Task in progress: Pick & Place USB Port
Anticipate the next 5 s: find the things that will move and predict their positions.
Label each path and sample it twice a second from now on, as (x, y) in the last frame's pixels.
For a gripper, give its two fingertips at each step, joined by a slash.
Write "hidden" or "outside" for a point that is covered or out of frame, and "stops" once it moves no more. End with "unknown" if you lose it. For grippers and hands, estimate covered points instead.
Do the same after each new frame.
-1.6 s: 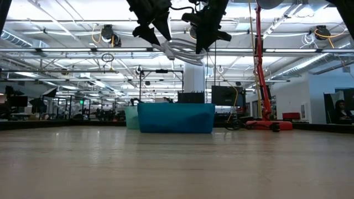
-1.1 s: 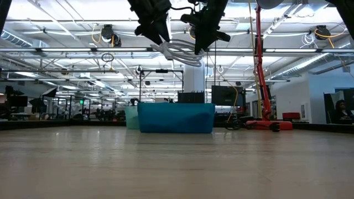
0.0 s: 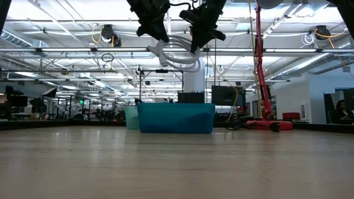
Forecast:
coiled white USB cable: (176, 54) (169, 68) (162, 82) (154, 96) (156, 101) (157, 103) stops
robot's left gripper: (168, 42)/(169, 41) (149, 55)/(150, 55) (156, 69)/(158, 67) (142, 90)/(144, 89) (135, 94)/(139, 92) (133, 95)/(143, 90) (157, 80)/(158, 80) (172, 75)/(172, 75) (174, 91)/(174, 91) (169, 99)/(169, 99) (177, 85)/(177, 85)
robot's right gripper: (192, 51)/(193, 51) (194, 42)/(198, 44) (194, 34)/(199, 38) (195, 35)/(200, 39) (192, 33)/(197, 36) (189, 29)/(193, 33) (188, 29)/(193, 33) (187, 30)/(192, 34) (186, 37)/(191, 41) (185, 36)/(190, 40) (183, 34)/(187, 39)

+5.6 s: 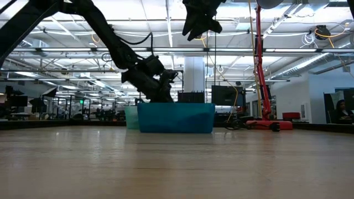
robot's left gripper: (177, 112)/(177, 112) (177, 109)/(177, 109) (173, 55)/(173, 55) (139, 2)/(139, 2) outside outside outside outside outside stops
robot's right gripper: (184, 34)/(189, 39) (185, 34)/(189, 39) (182, 32)/(186, 37) (174, 18)/(178, 25) outside outside outside (279, 46)/(279, 46) (281, 69)/(281, 69) (274, 76)/(274, 76) (270, 74)/(270, 74)

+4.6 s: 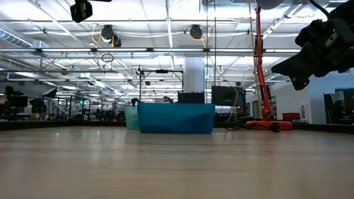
robot's left gripper: outside (109, 1)/(109, 1) (108, 3)/(108, 3) (105, 40)/(105, 40) (94, 68)/(94, 68) (87, 72)/(87, 72) (84, 68)/(84, 68) (91, 44)/(91, 44) (86, 19)/(85, 18) (88, 33)/(87, 32) (89, 43)/(88, 42)
robot's right gripper: (273, 77)/(273, 77) (269, 68)/(269, 68) (269, 64)/(269, 64) (268, 52)/(268, 52) stops

